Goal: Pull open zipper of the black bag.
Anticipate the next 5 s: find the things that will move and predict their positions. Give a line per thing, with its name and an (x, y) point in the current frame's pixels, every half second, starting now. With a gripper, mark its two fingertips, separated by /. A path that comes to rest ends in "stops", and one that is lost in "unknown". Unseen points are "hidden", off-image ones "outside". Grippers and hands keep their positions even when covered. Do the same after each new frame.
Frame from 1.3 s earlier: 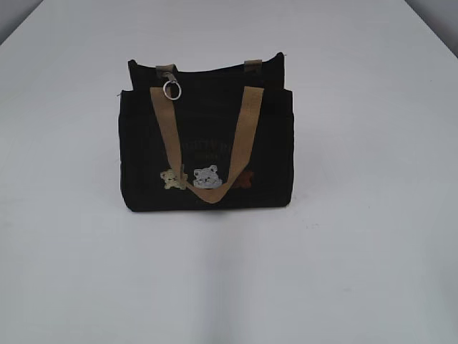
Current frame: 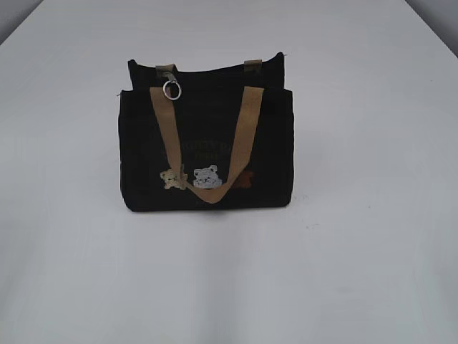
silver ring zipper pull: (172, 87) (172, 87) (172, 87) (175, 87) (175, 87) (175, 87) (176, 88) (174, 86) (226, 78) (268, 78) (268, 81)
robot's left gripper: outside (38, 120)/(64, 135) (116, 134)/(133, 150) (151, 138)/(154, 140) (152, 139)/(154, 141) (152, 139)/(154, 141) (152, 139)/(154, 141) (151, 139)/(154, 141) (153, 139)/(155, 142) (150, 139)/(154, 142) (97, 149)/(116, 151)
robot's right gripper: outside outside outside outside (218, 79)/(239, 79) (175, 43)/(195, 53) (166, 71)/(186, 79) (153, 73)/(175, 79) (212, 76)/(212, 76) (271, 75)/(273, 76) (312, 92)/(335, 94)

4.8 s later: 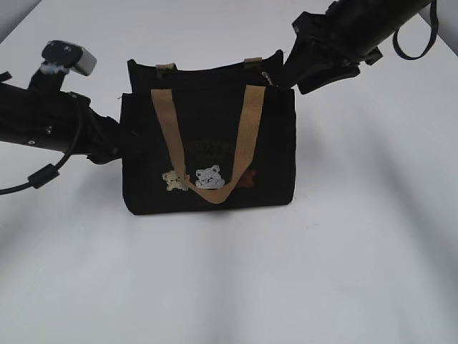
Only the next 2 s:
robot's left gripper: (131, 138)/(147, 148) (52, 162)/(72, 162) outside/(5, 198) outside outside
robot's right gripper: (279, 85)/(297, 89) (370, 122)/(397, 119) outside outside outside

